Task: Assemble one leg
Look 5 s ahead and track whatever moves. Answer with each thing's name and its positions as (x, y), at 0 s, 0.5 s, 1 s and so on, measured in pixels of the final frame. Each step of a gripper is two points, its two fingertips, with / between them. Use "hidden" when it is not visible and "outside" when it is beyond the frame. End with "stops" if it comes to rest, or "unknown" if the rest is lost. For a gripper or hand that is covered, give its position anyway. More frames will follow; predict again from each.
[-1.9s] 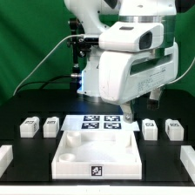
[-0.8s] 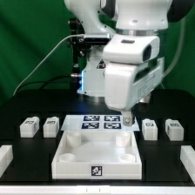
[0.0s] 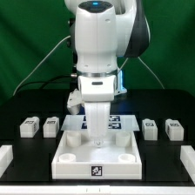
white square tabletop: (97, 154) (97, 154) (98, 155) (115, 160) (137, 167) (142, 168) (148, 170) stops
gripper: (98, 144)/(97, 131) (98, 141)/(98, 136) (98, 139)/(98, 138) (108, 143)/(108, 142) (143, 154)/(142, 153) (142, 154)/(142, 153) (144, 161)/(139, 147) (144, 162)/(139, 146) (146, 139)/(148, 126) (163, 127)/(182, 118) (169, 123)/outside

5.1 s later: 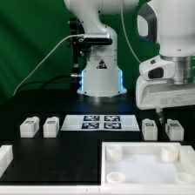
white table leg with tags: (175, 130) (175, 130) (175, 130) (175, 130) (177, 130) (178, 129) (177, 127) (170, 95) (168, 97) (169, 100) (184, 119)
gripper: (168, 123)/outside (167, 121)/(193, 119) (165, 123)/(193, 122) (165, 127)/(192, 127) (169, 130)/(191, 129) (174, 130)/(186, 129) (172, 126)/(184, 125) (162, 93)/(175, 91) (159, 96)/(175, 93) (159, 96)/(177, 94) (172, 108)/(190, 105)

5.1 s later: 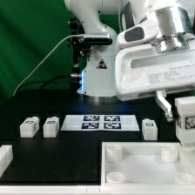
white table leg with tags: (188, 123) (186, 143) (187, 151) (186, 156) (185, 159) stops
gripper: (176, 114)/(193, 111) (175, 137)/(193, 134) (177, 145)/(193, 142) (175, 152)/(193, 150) (176, 152)/(193, 150) (165, 153)/outside (164, 153)/outside (168, 140)/outside (159, 149)/outside (171, 148)/outside (176, 148)/(193, 147)

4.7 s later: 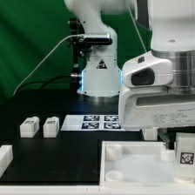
gripper: (176, 148)/outside (176, 148)/outside (183, 147)/(193, 154) (190, 148)/(190, 156) (190, 147)/(192, 160) (171, 149)/outside (165, 149)/outside (179, 149)/(193, 155) (189, 150)/(190, 157) (180, 147)/outside (166, 151)/outside

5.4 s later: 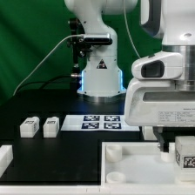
gripper: (168, 151)/outside (178, 150)/outside (187, 150)/(192, 158) (186, 148)/(193, 161) (175, 145)/outside (168, 149)/outside (177, 148)/outside (190, 145)/outside (190, 146)/(190, 155) (179, 145)/outside (168, 149)/outside

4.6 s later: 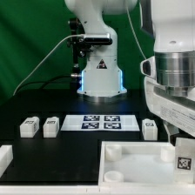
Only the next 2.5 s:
gripper: (178, 146)/outside (165, 151)/outside (173, 153)/outside (179, 151)/(188, 159) (185, 150)/(181, 159) (187, 148)/(182, 162)

